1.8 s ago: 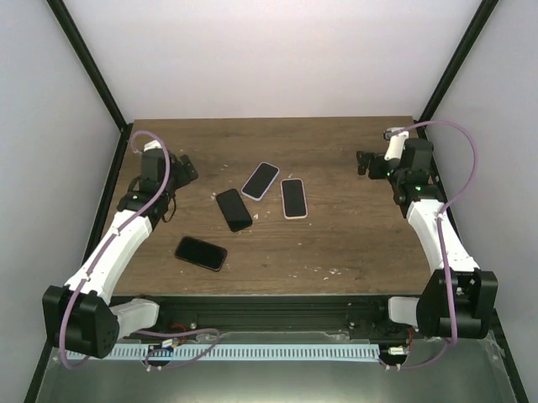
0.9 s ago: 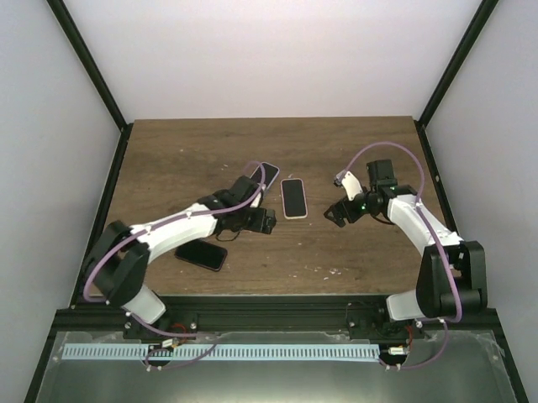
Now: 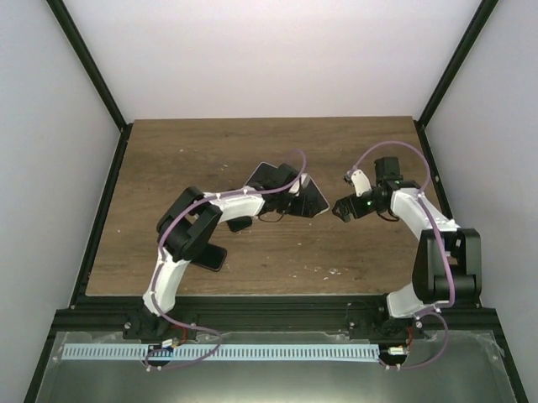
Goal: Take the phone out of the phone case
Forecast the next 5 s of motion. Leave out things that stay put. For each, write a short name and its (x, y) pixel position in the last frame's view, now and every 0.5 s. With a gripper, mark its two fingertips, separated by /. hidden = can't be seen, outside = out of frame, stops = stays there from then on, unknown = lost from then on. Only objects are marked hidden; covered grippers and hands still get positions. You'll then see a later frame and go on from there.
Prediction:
pale pink phone case: (310, 196) (310, 196) (310, 196) (318, 213) (314, 213) (311, 211) (293, 195) (288, 208) (286, 209) (284, 201) (281, 196)
phone with magenta edges: (310, 196) (310, 196) (310, 196) (318, 213) (314, 213) (311, 211) (293, 195) (288, 208) (286, 209) (284, 201) (281, 196)
robot's left gripper: (300, 207)/(320, 209) (249, 201)/(273, 201) (243, 208)/(267, 207) (245, 211)/(268, 209) (275, 213)/(292, 210) (306, 207)/(309, 206) (289, 190)/(290, 190) (283, 199)/(283, 199) (283, 197)/(283, 201) (288, 195)/(288, 198) (286, 190)/(285, 191)
robot's right gripper: (335, 211)/(358, 201) (315, 203)/(336, 191) (301, 208)/(320, 192) (310, 216)/(327, 202) (311, 222)/(326, 206) (308, 224)/(324, 209) (306, 217)/(323, 197) (303, 223)/(304, 214) (299, 220)/(300, 219) (298, 212)/(298, 210) (301, 229)/(300, 213)

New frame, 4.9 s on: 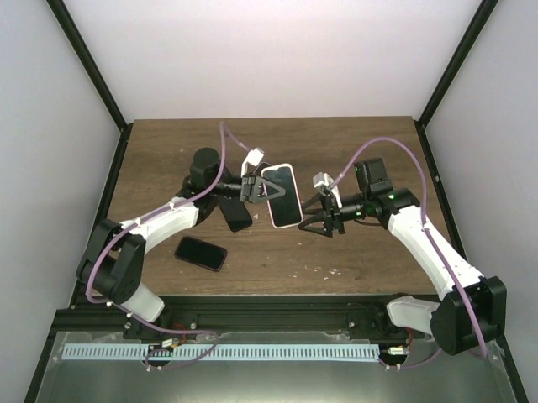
pale pink phone case: (282, 196) (281, 199) (280, 201) (279, 201) (278, 201) (279, 199) (280, 196) (283, 193) (287, 188) (297, 187) (310, 196)
phone with magenta edges: (282, 196) (281, 199) (280, 201) (279, 201) (278, 201) (279, 199) (280, 196) (283, 193) (287, 188) (297, 187) (310, 196)
robot's left gripper: (286, 191)/(286, 192) (284, 196)/(284, 196) (284, 197)/(283, 198) (284, 198)/(283, 198) (284, 198)/(283, 199) (285, 196)/(284, 196) (286, 193)/(286, 194) (289, 191)/(288, 191) (293, 188)/(292, 189) (284, 177)/(294, 181) (288, 201)/(304, 215)
robot's right gripper: (300, 227)/(300, 212) (299, 232)/(298, 219) (297, 232)/(295, 224) (295, 232)/(294, 227) (294, 228)/(293, 224) (292, 221)/(293, 213) (292, 217)/(294, 209) (292, 214)/(294, 210) (293, 210)/(293, 209) (304, 202)/(304, 202) (315, 211)/(316, 211)

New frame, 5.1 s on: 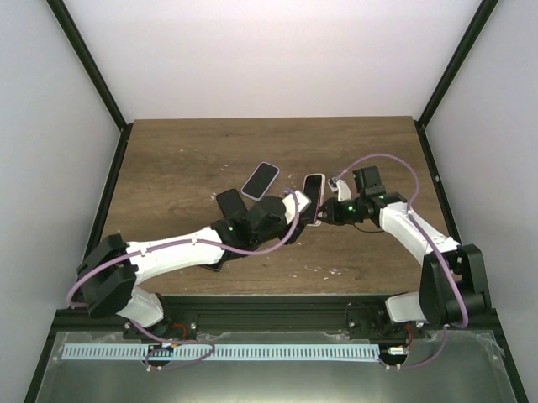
pale pink phone case: (313, 200) (313, 210) (313, 212) (314, 212) (316, 210) (317, 206) (317, 204) (318, 203) (322, 200) (345, 165) (356, 173)
phone with magenta edges: (313, 200) (313, 210) (313, 212) (313, 212) (314, 210) (314, 206) (312, 204) (309, 201) (300, 196) (294, 190) (291, 192)
robot's left gripper: (295, 205)/(310, 220) (301, 216)/(312, 227) (309, 220)/(318, 230) (310, 222)/(316, 231) (313, 221)/(314, 225) (311, 215)/(312, 216) (308, 214)/(309, 215) (305, 212)/(306, 213) (291, 200)/(292, 201) (285, 201)/(286, 201) (282, 202)/(283, 203)
robot's right gripper: (316, 215)/(316, 215) (316, 226)/(316, 226) (315, 228)/(316, 228) (315, 228)/(316, 228) (315, 223)/(316, 224) (315, 217)/(315, 217) (313, 216)/(314, 216) (312, 215)/(313, 215) (327, 213)/(327, 214) (351, 177)/(352, 177) (364, 185)/(365, 185)

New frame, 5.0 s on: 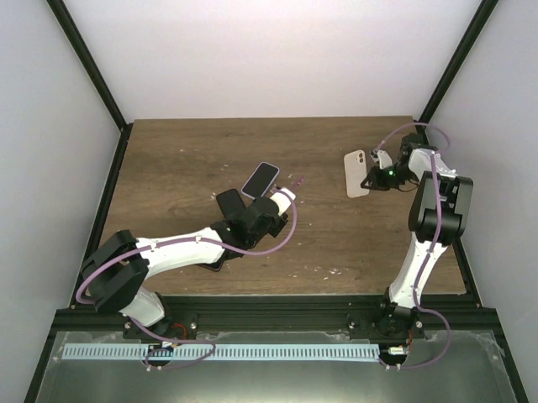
phone with magenta edges: (291, 192) (291, 192) (297, 194) (303, 192) (306, 188) (310, 180) (317, 174) (311, 186) (303, 184) stops
robot's left gripper: (282, 202)/(283, 203) (282, 203)/(283, 203) (292, 208)/(293, 209) (303, 205)/(304, 206) (309, 204)/(310, 205) (303, 206)/(314, 222) (263, 205)/(282, 218) (249, 208)/(268, 216) (243, 209)/(263, 216) (236, 199)/(259, 204) (244, 175)/(271, 182)
robot's right gripper: (364, 185)/(365, 186) (366, 188)/(372, 188) (345, 171)/(355, 171) (311, 184)/(319, 188) (312, 184)/(314, 186) (314, 179)/(315, 179) (322, 171)/(323, 171) (316, 183)/(317, 184) (308, 182)/(308, 182) (306, 180)/(311, 182) (321, 181)/(335, 182)

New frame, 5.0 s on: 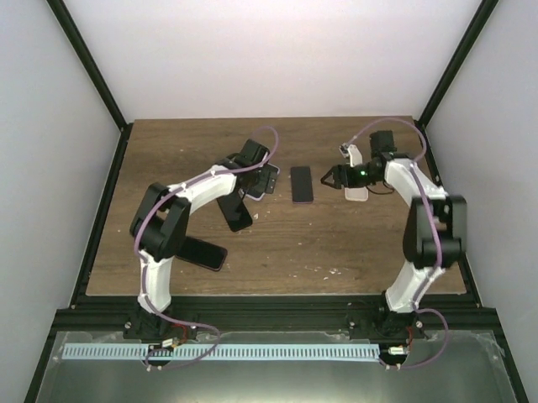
phone in lavender case: (261, 181) (261, 182) (261, 182) (257, 216) (257, 222) (266, 203) (280, 182) (284, 170) (284, 168) (291, 167) (289, 177)
black phone: (234, 210) (234, 210) (234, 210) (225, 221) stops
robot's left gripper: (245, 175)/(272, 182) (245, 177)/(270, 186) (250, 177)/(269, 185) (247, 211)/(267, 221) (245, 220)/(265, 230) (254, 206)/(276, 212) (276, 181)/(298, 180) (278, 177)/(300, 173) (273, 176)/(295, 173) (251, 158)/(273, 160) (281, 174)/(285, 178)
robot's right gripper: (322, 182)/(337, 181) (330, 184)/(349, 177) (333, 180)/(354, 173) (331, 183)/(352, 177) (330, 184)/(350, 178) (332, 175)/(347, 169) (302, 191)/(313, 184) (293, 188)/(303, 183) (291, 186)/(292, 186) (305, 184)/(306, 183) (303, 198)/(303, 197)

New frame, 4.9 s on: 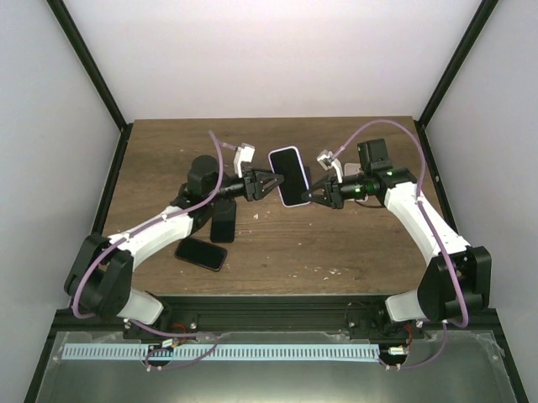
phone in lavender case: (290, 176) (287, 180) (282, 181) (280, 186) (279, 189) (272, 197) (268, 197) (269, 195) (269, 196) (268, 193) (268, 192)
robot's left gripper: (278, 173)/(284, 178) (285, 176)/(285, 177) (272, 174)/(272, 175) (273, 181)/(273, 181) (273, 181)/(272, 181) (269, 190)/(269, 190) (264, 185)/(264, 186) stops
robot's right gripper: (303, 196)/(304, 195) (303, 202)/(303, 201) (303, 212)/(303, 201) (297, 220)/(296, 208) (294, 217)/(293, 210) (283, 230)/(283, 225) (278, 224)/(278, 212) (279, 231)/(278, 213) (278, 228)/(277, 219) (276, 223)/(276, 216) (279, 220)/(278, 213)

